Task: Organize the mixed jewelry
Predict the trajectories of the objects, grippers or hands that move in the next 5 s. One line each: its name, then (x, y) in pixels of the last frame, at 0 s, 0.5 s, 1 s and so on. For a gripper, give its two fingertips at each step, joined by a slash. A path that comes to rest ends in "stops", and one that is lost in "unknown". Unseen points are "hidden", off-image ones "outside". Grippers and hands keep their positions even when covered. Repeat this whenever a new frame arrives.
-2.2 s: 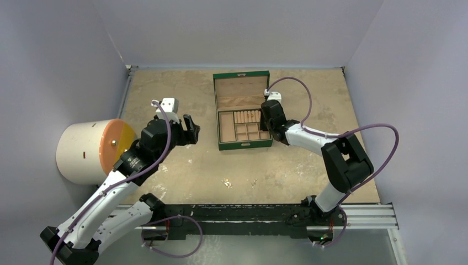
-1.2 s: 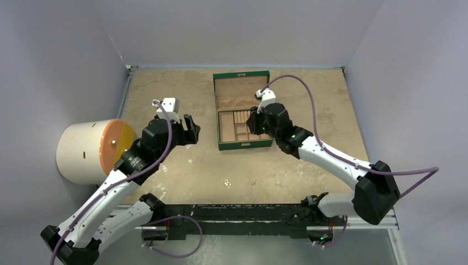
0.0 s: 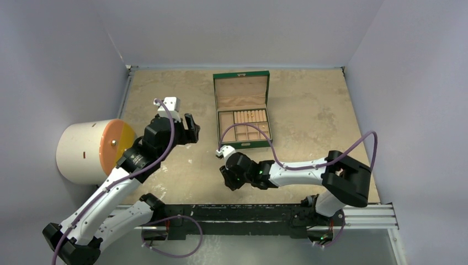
robot's right gripper: (226, 184)/(229, 180) (226, 182)/(230, 180) (225, 181)/(228, 179) (226, 180)/(227, 179) (226, 178)/(226, 178) (228, 172)/(228, 172) (226, 178)/(228, 177) (225, 179)/(228, 177) (224, 178)/(226, 177) (224, 177)/(224, 177) (226, 169)/(226, 169)

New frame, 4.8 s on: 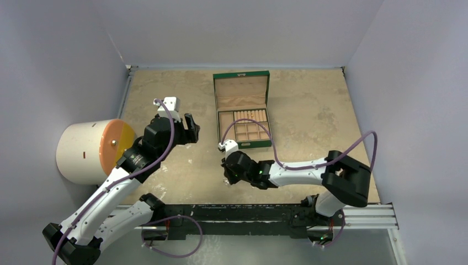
robot's right gripper: (225, 174)/(225, 174) (235, 155)/(235, 155) (258, 129)/(258, 129) (261, 121)/(261, 121) (259, 120)/(259, 120) (260, 121)/(260, 121) (260, 124)/(260, 124) (260, 127)/(261, 127) (260, 121)/(261, 121) (256, 144)/(259, 143) (255, 169)/(259, 168)

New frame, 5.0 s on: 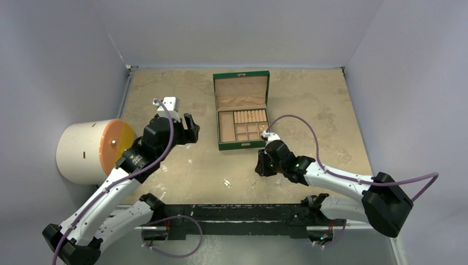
tiny stud earring: (254, 181) hidden hidden hidden hidden hidden hidden hidden hidden (252, 128) (252, 128)
robot's right gripper: (256, 170)/(259, 169) (254, 175)/(258, 174) (255, 177)/(256, 177) (255, 176)/(255, 176) (258, 155)/(258, 155) (254, 129)/(254, 129) (254, 123)/(254, 123) (252, 125)/(252, 125) (251, 122)/(254, 122) (248, 144)/(251, 143) (249, 175)/(252, 174)

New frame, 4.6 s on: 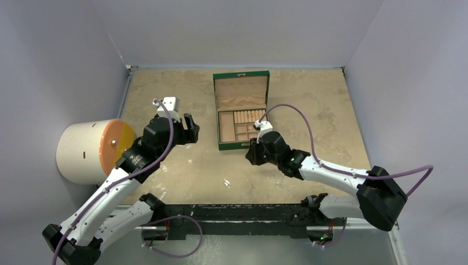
robot's right gripper: (246, 156)/(249, 155) (250, 176)/(253, 176) (250, 178)/(253, 177) (251, 181)/(254, 181) (250, 181)/(251, 181) (251, 177)/(251, 177) (254, 145)/(254, 145) (260, 120)/(260, 120) (251, 121)/(251, 121) (249, 126)/(251, 126) (247, 121)/(250, 120)

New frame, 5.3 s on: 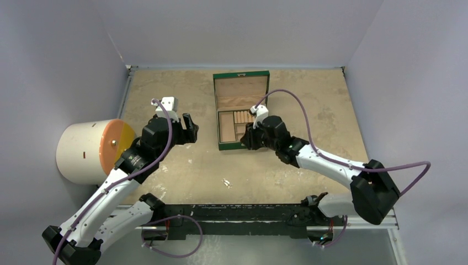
gold dangling earring: (227, 183) hidden hidden hidden hidden hidden (224, 181) (228, 175) (231, 171) hidden hidden
robot's right gripper: (240, 140)/(244, 138) (224, 171)/(229, 168) (219, 182)/(224, 178) (217, 180)/(223, 176) (219, 180)/(223, 177) (222, 178)/(223, 178) (222, 174)/(222, 174) (224, 166)/(224, 166) (230, 157)/(230, 157) (241, 131)/(241, 131) (241, 126)/(241, 126)

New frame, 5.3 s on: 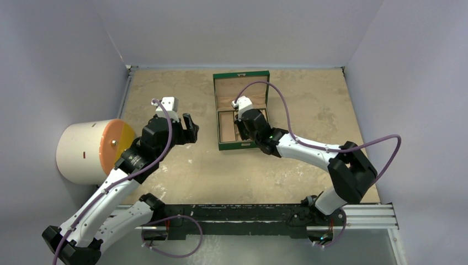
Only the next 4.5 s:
robot's right gripper: (240, 126)/(240, 126) (242, 135)/(242, 135) (242, 135)/(242, 135) (242, 136)/(242, 135) (240, 135)/(242, 135) (244, 141)/(246, 140) (244, 145)/(245, 145) (244, 142)/(244, 142) (243, 139)/(243, 139) (241, 137)/(241, 137)

